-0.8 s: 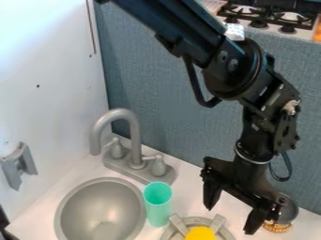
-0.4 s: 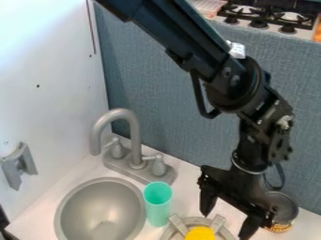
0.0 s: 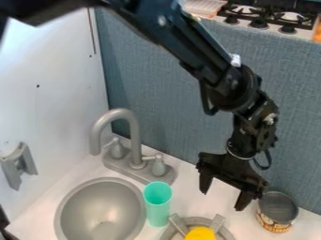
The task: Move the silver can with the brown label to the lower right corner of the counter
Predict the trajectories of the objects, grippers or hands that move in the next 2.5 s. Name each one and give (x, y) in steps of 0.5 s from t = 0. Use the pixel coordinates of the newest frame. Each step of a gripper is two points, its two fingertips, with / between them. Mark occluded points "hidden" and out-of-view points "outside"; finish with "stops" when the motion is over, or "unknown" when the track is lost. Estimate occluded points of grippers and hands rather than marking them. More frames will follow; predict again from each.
silver can with brown label: (277, 212) (277, 212) (277, 212) (286, 219) (312, 235) (315, 235)
robot gripper: (204, 194)/(238, 210) (207, 187)/(236, 203) (206, 184)/(232, 202) (232, 197)/(257, 214) (253, 223)/(278, 238) (242, 213)/(274, 235)

